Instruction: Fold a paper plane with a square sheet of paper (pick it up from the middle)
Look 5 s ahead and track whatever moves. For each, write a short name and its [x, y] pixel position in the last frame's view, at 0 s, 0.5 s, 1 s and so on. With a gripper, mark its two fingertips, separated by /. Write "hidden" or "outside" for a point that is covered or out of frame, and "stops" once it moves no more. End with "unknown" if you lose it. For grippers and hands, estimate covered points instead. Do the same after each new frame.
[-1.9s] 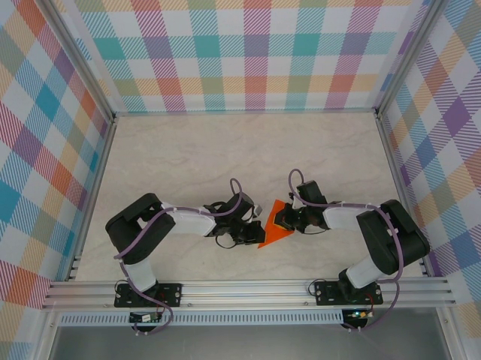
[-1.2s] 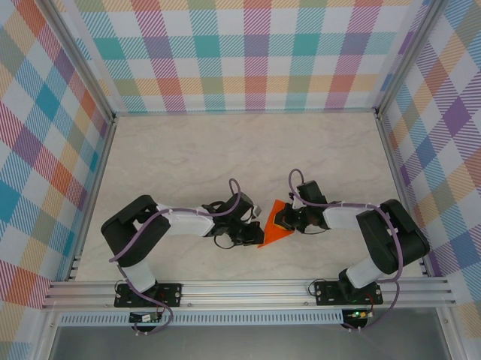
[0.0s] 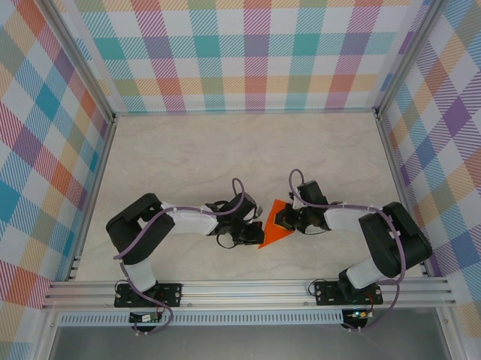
orange folded paper: [278, 223] [278, 223] [278, 223] [278, 223] [274, 224] [272, 225] [272, 225] [272, 225] [268, 225] stops
robot's left gripper: [263, 243]/[263, 243] [263, 243]/[263, 243] [263, 243]/[263, 243] [262, 243]/[262, 243] [257, 243]/[257, 243] [253, 245]/[253, 245] [253, 245]/[253, 245] [253, 245]/[253, 245] [253, 245]/[253, 245] [250, 251]/[250, 251] [244, 240]/[249, 240]
robot's right gripper: [274, 223]/[274, 223] [266, 229]/[266, 229] [266, 233]/[266, 233] [275, 225]/[275, 225] [271, 222]/[271, 222] [280, 215]/[280, 215] [295, 206]/[295, 206] [277, 210]/[277, 210] [259, 226]/[259, 226] [259, 225]/[259, 225] [259, 219]/[261, 221]

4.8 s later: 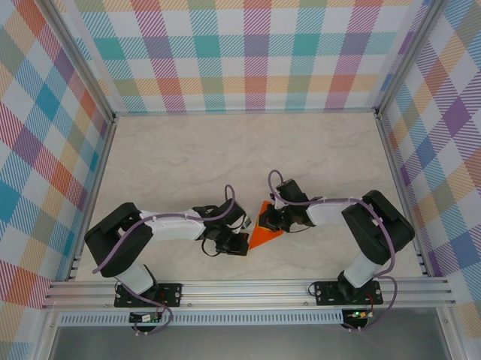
orange folded paper: [267, 225] [267, 225] [267, 225] [267, 225] [267, 225] [267, 221] [260, 202] [254, 183] [246, 174] [236, 179] [225, 184]
robot's left gripper: [245, 253]/[245, 253] [232, 217]/[246, 216] [215, 204]/[240, 199] [218, 208]/[241, 199] [219, 208]/[241, 199] [220, 209]/[241, 200] [223, 208]/[240, 194] [239, 190]/[247, 174] [243, 179]/[245, 173] [234, 177]/[235, 176] [211, 190]/[212, 190]
robot's right gripper: [259, 225]/[259, 225] [264, 206]/[275, 213] [267, 211]/[277, 217] [263, 211]/[270, 216] [268, 214]/[276, 220] [262, 212]/[265, 215] [260, 198]/[260, 199] [253, 161]/[253, 162] [250, 163]/[250, 164] [263, 164]/[272, 174] [285, 185]/[302, 196]

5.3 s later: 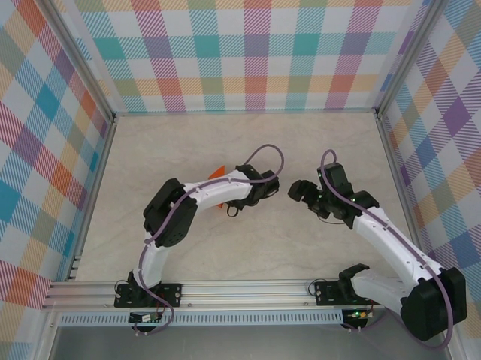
orange folded paper: [219, 187] [223, 192] [227, 196] [232, 200] [236, 204] [240, 207] [243, 208] stops
robot's left gripper: [219, 192]/[222, 194] [228, 187]/[251, 189] [186, 199]/[211, 189] [184, 200]/[208, 188] [188, 200]/[211, 187] [197, 209]/[217, 195] [206, 212]/[224, 198] [219, 216]/[232, 206] [228, 219]/[236, 213] [233, 217]/[238, 212] [240, 209]/[241, 208]
robot's right gripper: [292, 192]/[309, 203] [287, 198]/[302, 207] [233, 205]/[241, 206] [227, 207]/[234, 207] [240, 220]/[246, 217] [235, 213]/[242, 212] [243, 215]/[250, 215] [246, 213]/[252, 215] stops

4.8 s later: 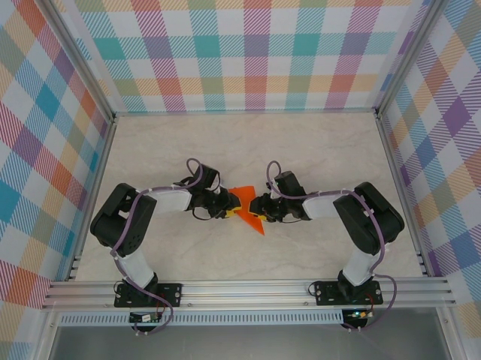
orange folded paper: [246, 207] [247, 207] [248, 206] [248, 206] [247, 207] [245, 209] [242, 211] [240, 215] [238, 217] stops
robot's left gripper: [238, 212]/[241, 208] [241, 209]/[241, 209] [243, 208]/[243, 208] [243, 208]/[243, 208] [229, 194]/[237, 188] [222, 205]/[231, 197] [233, 207]/[239, 201] [234, 212]/[239, 207] stops
robot's right gripper: [249, 210]/[255, 214] [244, 207]/[257, 207] [241, 223]/[256, 212] [245, 217]/[253, 210] [251, 217]/[253, 216] [250, 217]/[250, 217] [246, 218]/[246, 218] [240, 221]/[240, 221] [237, 223]/[240, 222] stops

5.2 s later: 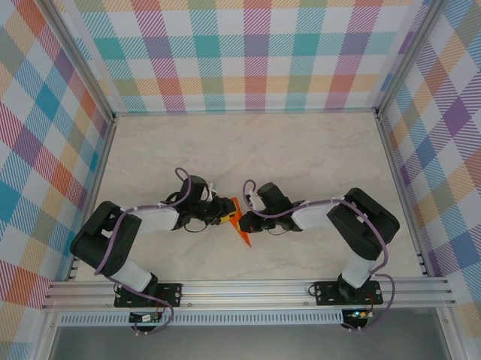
robot's right gripper: [238, 227]/[238, 227] [238, 224]/[238, 224] [239, 224]/[239, 224] [239, 223]/[239, 223] [237, 224]/[240, 225] [240, 228]/[243, 229] [243, 229]/[244, 229] [243, 230]/[245, 230] [245, 234]/[247, 234] stops

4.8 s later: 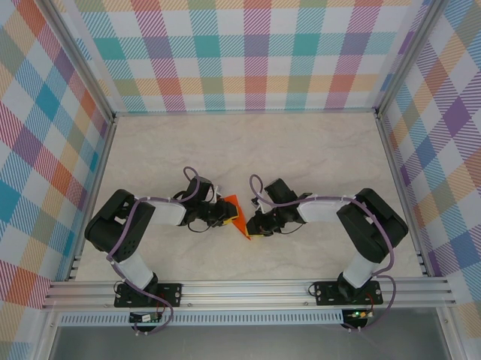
robot's right gripper: [246, 234]/[248, 235] [247, 238]/[248, 238] [247, 239]/[248, 239] [247, 240]/[248, 241] [248, 233]/[254, 233] [241, 230]/[242, 230] [240, 235]/[240, 235] [240, 236]/[240, 236] [238, 240]/[239, 240] [239, 242]/[239, 242] [242, 245]/[243, 245]

